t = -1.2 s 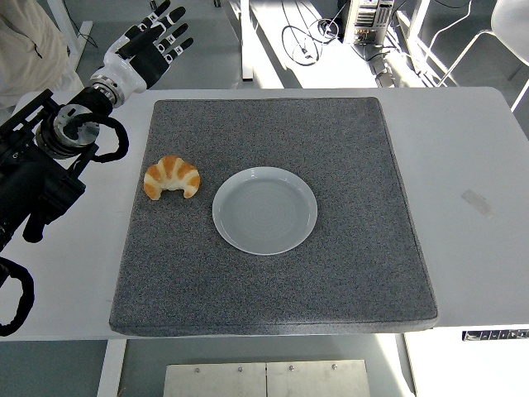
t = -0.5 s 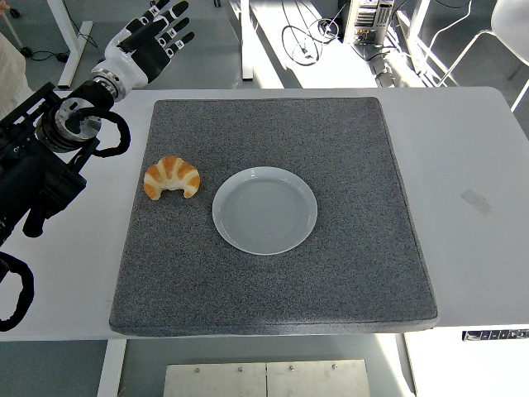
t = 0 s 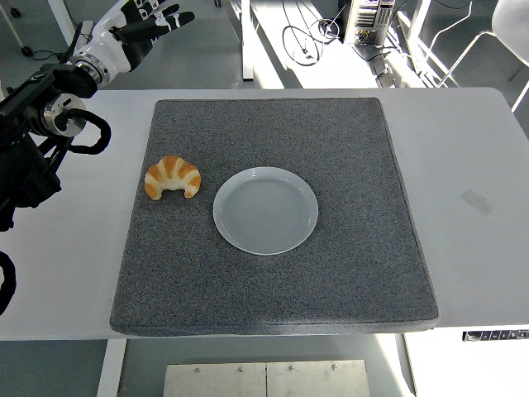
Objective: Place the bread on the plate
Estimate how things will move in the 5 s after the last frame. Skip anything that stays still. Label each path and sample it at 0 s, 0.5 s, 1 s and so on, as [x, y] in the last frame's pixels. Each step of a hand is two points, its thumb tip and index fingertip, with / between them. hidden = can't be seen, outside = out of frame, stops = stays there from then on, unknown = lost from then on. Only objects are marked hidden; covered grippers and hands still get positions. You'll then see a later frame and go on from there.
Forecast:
croissant: [172, 176] [172, 176] [172, 176] [172, 176] [172, 176] [171, 176] [170, 178] [170, 180] [177, 156] [203, 128] [283, 158]
black and white robot hand: [193, 16]/[165, 0] [194, 47]/[181, 19] [180, 118]/[192, 53] [171, 137]/[187, 75] [172, 166]/[189, 110] [165, 191]/[189, 137] [169, 193]/[189, 155] [170, 189]/[186, 167] [179, 164]/[194, 143] [204, 136]/[221, 115] [282, 165]/[303, 146]

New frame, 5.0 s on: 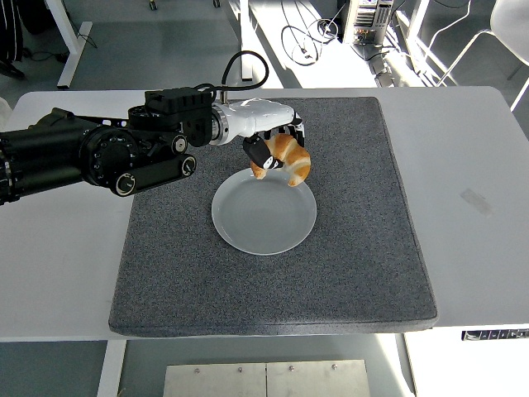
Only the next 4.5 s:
croissant: [283, 158] [286, 185] [276, 191] [267, 196] stops
black and white robot hand: [282, 165]/[303, 146] [285, 190]/[308, 174] [275, 198]/[298, 182] [267, 198]/[296, 174] [270, 164]/[313, 108] [285, 88]/[296, 18] [252, 53]/[227, 0] [203, 16]/[176, 0] [202, 4]/[183, 0] [182, 4]/[170, 7]

